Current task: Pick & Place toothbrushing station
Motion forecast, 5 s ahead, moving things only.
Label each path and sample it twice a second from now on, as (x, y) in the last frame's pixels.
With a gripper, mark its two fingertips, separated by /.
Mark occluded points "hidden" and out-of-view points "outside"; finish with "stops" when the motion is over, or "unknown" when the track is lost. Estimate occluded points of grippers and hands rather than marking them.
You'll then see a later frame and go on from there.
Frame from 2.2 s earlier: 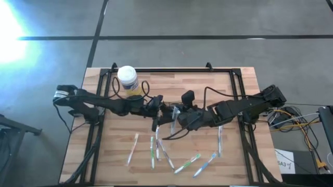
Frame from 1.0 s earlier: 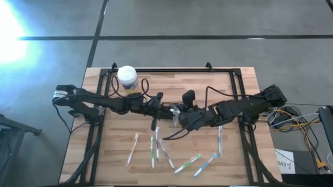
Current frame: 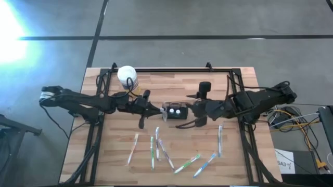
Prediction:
light blue toothbrush: (164, 115) (163, 105) (160, 100) (163, 101) (165, 101) (169, 101) (168, 105) (165, 105) stops
robot's left gripper: (162, 111)/(162, 111) (161, 103)/(161, 103) (156, 96)/(156, 97) (161, 98)/(161, 99) (165, 100)/(165, 101) (167, 101)/(167, 102) (166, 99)/(167, 102) (164, 94)/(166, 102) (147, 100)/(146, 107) (132, 114)/(132, 115) (135, 117)/(135, 117)
robot's right gripper: (186, 104)/(187, 97) (188, 119)/(187, 115) (192, 116)/(192, 116) (193, 116)/(193, 116) (193, 116)/(193, 116) (193, 116)/(193, 116) (193, 116)/(193, 116) (193, 116)/(193, 116) (193, 116)/(193, 116) (193, 117)/(193, 116) (194, 122)/(194, 122)

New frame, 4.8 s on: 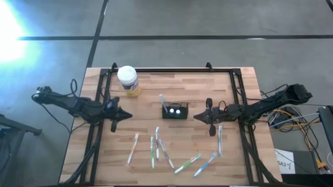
blue and white toothbrush: (220, 141) (220, 141) (220, 141) (220, 141) (219, 140) (218, 139) (201, 128) (186, 124) (181, 120) (174, 121) (173, 121)
robot's left gripper: (133, 117)/(133, 117) (136, 119)/(136, 120) (135, 124)/(135, 125) (135, 129)/(135, 129) (136, 128)/(136, 129) (137, 127)/(137, 128) (140, 125)/(139, 127) (153, 117)/(151, 127) (166, 111)/(166, 124) (171, 112)/(170, 125) (170, 113)/(170, 124)
robot's right gripper: (193, 117)/(193, 117) (207, 124)/(207, 124) (221, 143)/(222, 142) (217, 142)/(224, 139) (217, 142)/(222, 139) (217, 137)/(218, 137) (198, 125)/(198, 125) (180, 121)/(180, 120) (175, 118)/(175, 117) (169, 119)/(169, 118) (169, 118)/(169, 118)

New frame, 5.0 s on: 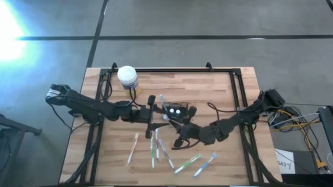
blue and white toothbrush: (173, 121) (166, 118) (158, 114) (158, 109) (162, 104) (165, 102) (166, 103) (167, 104) stops
robot's left gripper: (170, 113)/(170, 123) (170, 119)/(170, 120) (166, 117)/(166, 118) (147, 109)/(147, 109) (158, 103)/(158, 104) (166, 98)/(166, 99) (166, 100)/(166, 100) (168, 102)/(169, 103) (169, 102)/(169, 103) (167, 100)/(169, 104) (163, 96)/(166, 104)
robot's right gripper: (169, 118)/(169, 118) (168, 118)/(169, 117) (171, 119)/(175, 112) (188, 116)/(190, 111) (193, 115)/(193, 115) stops

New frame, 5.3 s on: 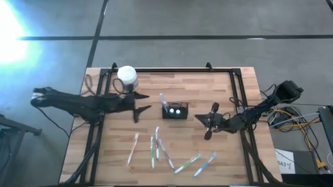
orange and white toothbrush: (133, 150) (133, 150) (133, 150) (133, 150) (133, 150) (133, 150) (133, 150) (133, 148) (135, 143) (150, 135) (155, 126)
robot's left gripper: (149, 96)/(151, 105) (128, 107)/(128, 108) (131, 119)/(131, 119) (130, 123)/(130, 123) (131, 135)/(131, 135) (132, 141)/(135, 145) (132, 142)/(138, 148) (133, 142)/(138, 148) (138, 142)/(138, 143) (155, 133)/(155, 133) (158, 127)/(158, 127)
robot's right gripper: (195, 116)/(195, 116) (195, 116)/(195, 116) (194, 118)/(194, 118) (204, 119)/(204, 119) (202, 112)/(202, 112) (202, 117)/(202, 117) (202, 117)/(202, 117) (202, 117)/(202, 117) (202, 117)/(202, 117) (202, 118)/(202, 117) (204, 115)/(204, 115)

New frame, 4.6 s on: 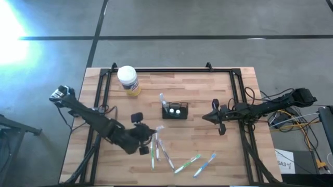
orange and white toothbrush: (152, 134) (155, 125) (159, 127) (170, 130) (174, 130) (174, 129) (175, 130) (177, 130) (187, 124) (198, 110) (198, 105)
robot's left gripper: (156, 131)/(156, 131) (157, 125)/(157, 125) (161, 127)/(161, 127) (172, 132)/(172, 132) (174, 131)/(174, 131) (174, 130)/(174, 130) (175, 131)/(175, 132) (172, 127)/(171, 137) (147, 117)/(148, 124) (141, 125)/(141, 125) (138, 124)/(138, 124)
robot's right gripper: (202, 118)/(202, 118) (204, 115)/(204, 115) (189, 125)/(188, 122) (178, 136)/(175, 126) (176, 134)/(173, 126) (174, 132)/(173, 129) (175, 132)/(174, 132) (175, 132)/(175, 132) (186, 125)/(186, 125) (200, 110)/(200, 110) (195, 103)/(195, 103)

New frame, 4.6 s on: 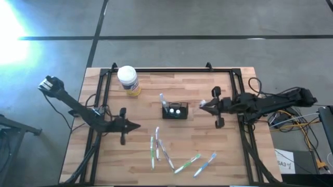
orange and white toothbrush: (201, 106) (197, 104) (192, 102) (187, 100) (184, 103) (183, 104) stops
robot's left gripper: (140, 126)/(140, 126) (138, 122)/(138, 123) (138, 122)/(138, 123) (138, 122)/(138, 123) (138, 122)/(138, 123) (138, 122)/(138, 123) (138, 122)/(138, 123) (142, 115)/(142, 115) (145, 96)/(145, 96) (131, 89)/(131, 89) (129, 96)/(129, 96)
robot's right gripper: (200, 107)/(200, 107) (193, 101)/(193, 101) (186, 100)/(186, 100) (186, 101)/(186, 101) (182, 104)/(182, 103) (182, 105)/(182, 104) (184, 103)/(185, 99) (194, 100)/(194, 96) (214, 98)/(214, 96) (225, 98)/(225, 98) (214, 101)/(214, 101)

